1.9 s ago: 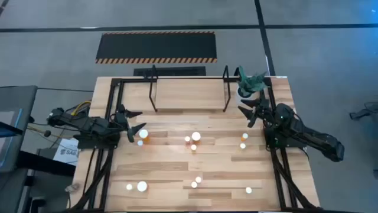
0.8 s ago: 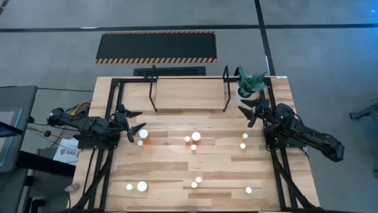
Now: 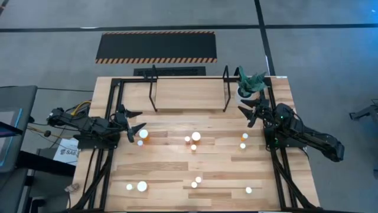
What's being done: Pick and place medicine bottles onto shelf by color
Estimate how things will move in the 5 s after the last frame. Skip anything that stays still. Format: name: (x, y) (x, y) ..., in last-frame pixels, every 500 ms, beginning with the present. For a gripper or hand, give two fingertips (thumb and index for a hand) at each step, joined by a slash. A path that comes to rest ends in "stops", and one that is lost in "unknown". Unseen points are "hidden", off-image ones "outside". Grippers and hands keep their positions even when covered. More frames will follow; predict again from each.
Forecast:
robot's right gripper: (238, 107)/(241, 101) (238, 107)/(241, 101) (238, 107)/(241, 101) (238, 107)/(241, 101) (239, 104)/(241, 101) (240, 102)/(240, 102) (241, 102)/(240, 102) (240, 102)/(238, 106) (240, 103)/(238, 107) (241, 102)/(238, 106) (251, 98)/(248, 99)

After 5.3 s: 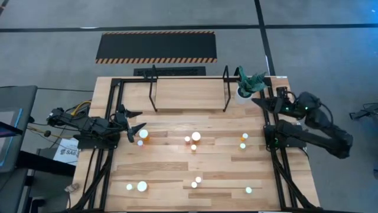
robot's right gripper: (253, 99)/(251, 99) (251, 111)/(256, 109) (251, 115)/(257, 111) (252, 115)/(257, 110) (251, 128)/(255, 121) (249, 135)/(253, 127) (245, 139)/(248, 131) stops

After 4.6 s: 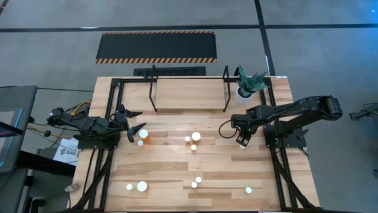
robot's right gripper: (243, 137)/(246, 132) (244, 137)/(247, 132) (238, 131)/(240, 126) (228, 121)/(229, 115) (216, 107)/(217, 102) (214, 95)/(215, 91) (215, 87)/(216, 82) stops

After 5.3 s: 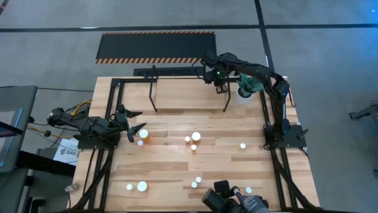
gloved human hand: (231, 201)/(236, 189) (228, 201)/(233, 190) (228, 201)/(233, 190) (228, 201)/(233, 190) (228, 201)/(232, 190) (227, 200)/(232, 189) (227, 200)/(232, 188) (225, 201)/(229, 188) (222, 207)/(227, 196) outside outside
robot's right gripper: (217, 84)/(216, 80) (216, 86)/(215, 81) (215, 85)/(214, 81) (216, 86)/(214, 82) (215, 86)/(214, 81) (214, 86)/(213, 81) (214, 86)/(213, 80) (211, 84)/(210, 78) (205, 84)/(204, 78) (215, 92)/(217, 87) (231, 111)/(235, 106)

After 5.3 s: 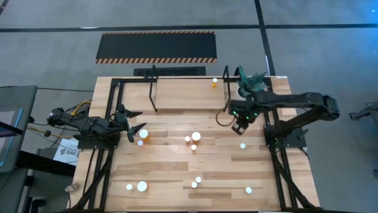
robot's right gripper: (241, 126)/(245, 122) (247, 141)/(249, 136) (245, 145)/(248, 140) (242, 149)/(246, 140) (240, 150)/(244, 141) (241, 150)/(244, 142) (242, 148)/(243, 144) (238, 144)/(240, 139) (226, 135)/(227, 129) (214, 117)/(214, 112) (205, 100)/(205, 95)

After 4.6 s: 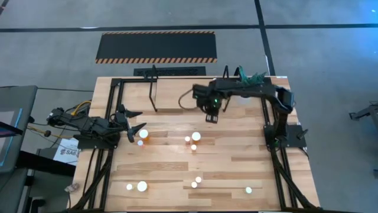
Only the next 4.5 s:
robot's right gripper: (212, 113)/(213, 108) (203, 99)/(204, 94) (203, 91)/(204, 87) (206, 85)/(206, 81) stops

